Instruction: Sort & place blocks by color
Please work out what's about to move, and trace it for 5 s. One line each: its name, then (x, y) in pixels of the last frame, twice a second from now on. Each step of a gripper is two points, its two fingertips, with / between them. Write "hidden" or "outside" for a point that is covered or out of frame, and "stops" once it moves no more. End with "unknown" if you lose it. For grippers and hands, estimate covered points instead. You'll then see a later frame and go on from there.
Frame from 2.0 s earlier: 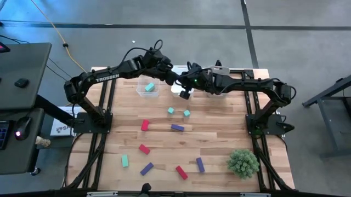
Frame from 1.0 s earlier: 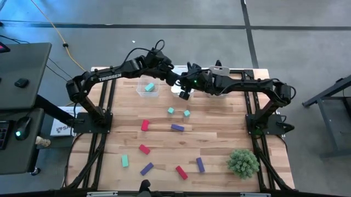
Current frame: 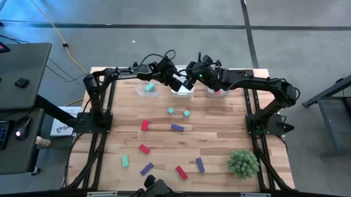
purple block: (179, 78) (179, 81) (180, 83) (181, 88) stops
robot's left gripper: (178, 84)/(178, 84) (178, 86)/(178, 86) (177, 86)/(178, 87) (178, 80)/(180, 82) (171, 74)/(173, 77) (157, 73)/(159, 76) (146, 83)/(148, 87) (148, 91)/(149, 95) (149, 97)/(150, 100) stops
robot's right gripper: (186, 70)/(191, 64) (187, 71)/(192, 65) (187, 71)/(192, 65) (188, 72)/(193, 66) (185, 79)/(190, 73) (181, 95)/(186, 90) (179, 114)/(184, 110) (183, 131)/(188, 128) (191, 141)/(197, 139) (195, 158)/(201, 155) (196, 163)/(203, 161)

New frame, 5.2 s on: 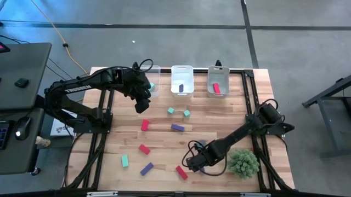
purple block: (200, 165) (200, 165) (200, 165) (199, 164) (192, 152) (184, 138) (178, 125) (180, 97) (184, 78) (186, 77) (185, 81)
robot's left gripper: (149, 98)/(150, 101) (149, 98)/(150, 101) (149, 98)/(150, 101) (149, 98)/(150, 101) (149, 97)/(151, 101) (154, 97)/(155, 101) (155, 90)/(157, 93) (153, 83)/(155, 86) (154, 82)/(156, 84) stops
robot's right gripper: (196, 164)/(203, 162) (197, 168)/(204, 166) (200, 170)/(205, 168) (202, 170)/(204, 169) (192, 161)/(195, 160) (182, 142)/(184, 141) (179, 123)/(181, 122) (181, 99)/(183, 97) (185, 82)/(187, 80) (186, 83)/(188, 82) (187, 86)/(188, 84)

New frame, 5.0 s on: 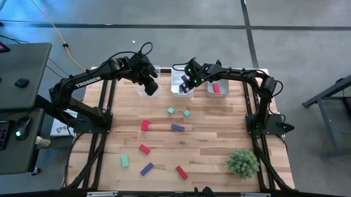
purple block: (185, 81) (187, 86) (188, 88) stops
robot's left gripper: (154, 81)/(156, 84) (154, 80)/(156, 83) (154, 80)/(156, 83) (152, 78)/(156, 83) (148, 92)/(152, 98) (142, 105)/(147, 110) (135, 116)/(141, 121) (131, 129)/(137, 132) (125, 143)/(132, 144) (125, 155)/(132, 156) (122, 160)/(130, 161)
robot's right gripper: (187, 86)/(188, 84) (186, 88)/(189, 85) (185, 85)/(189, 82) (185, 78)/(189, 76) (191, 67)/(195, 64) (196, 70)/(200, 68) (194, 80)/(198, 77) (194, 84)/(197, 81) stops

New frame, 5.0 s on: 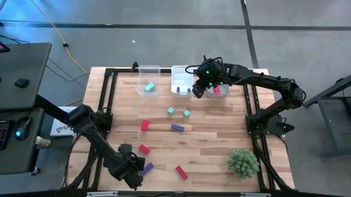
long teal block: hidden hidden hidden hidden hidden hidden (135, 148) (138, 134) (140, 107) hidden hidden
robot's left gripper: (122, 160)/(130, 161) (119, 156)/(126, 157) (124, 159)/(131, 160) (122, 159)/(129, 160) (123, 161)/(130, 161) (127, 161)/(128, 162) (136, 156)/(136, 156) (141, 136)/(141, 136) (145, 109)/(145, 109) (147, 86)/(147, 86) (147, 73)/(147, 73)
robot's right gripper: (193, 86)/(196, 82) (192, 88)/(195, 85) (192, 88)/(195, 85) (193, 89)/(195, 85) (193, 89)/(195, 85) (193, 89)/(196, 85) (193, 88)/(196, 84) (193, 86)/(197, 83) (194, 86)/(197, 82) (192, 80)/(196, 77) (193, 76)/(197, 72)

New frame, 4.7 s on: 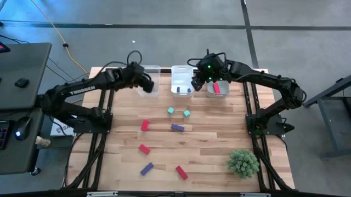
robot's left gripper: (147, 78)/(147, 78) (148, 74)/(148, 74) (151, 82)/(151, 82) (151, 84)/(152, 84) (151, 84)/(154, 86) (150, 78)/(153, 82) (146, 74)/(148, 78) (137, 78)/(140, 82) (134, 82)/(138, 86) stops
robot's right gripper: (192, 78)/(196, 74) (193, 75)/(197, 72) (193, 75)/(197, 72) (193, 76)/(196, 73) (189, 85)/(192, 81) (183, 99)/(185, 93) (175, 114)/(178, 108) (175, 123)/(177, 117) (175, 127)/(177, 120) (177, 132)/(178, 126) (178, 131)/(179, 126)

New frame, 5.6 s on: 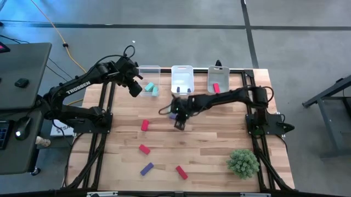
purple block: (175, 117) (175, 95) (178, 73) (181, 67) (181, 76) (183, 79) (184, 83) stops
robot's left gripper: (135, 82)/(138, 86) (135, 82)/(139, 85) (135, 82)/(139, 85) (135, 82)/(139, 85) (136, 82)/(140, 84) (139, 85)/(142, 87) (141, 88)/(145, 90) (138, 95)/(142, 96) (136, 103)/(141, 104) (137, 110)/(142, 111) (139, 118)/(144, 120)
robot's right gripper: (176, 120)/(177, 118) (174, 98)/(175, 96) (177, 72)/(178, 70) (181, 69)/(182, 68) (181, 79)/(183, 77) (183, 81)/(185, 79) (183, 82)/(185, 79) (181, 78)/(184, 75) (177, 66)/(180, 62) (180, 61)/(183, 58) (184, 69)/(187, 66)

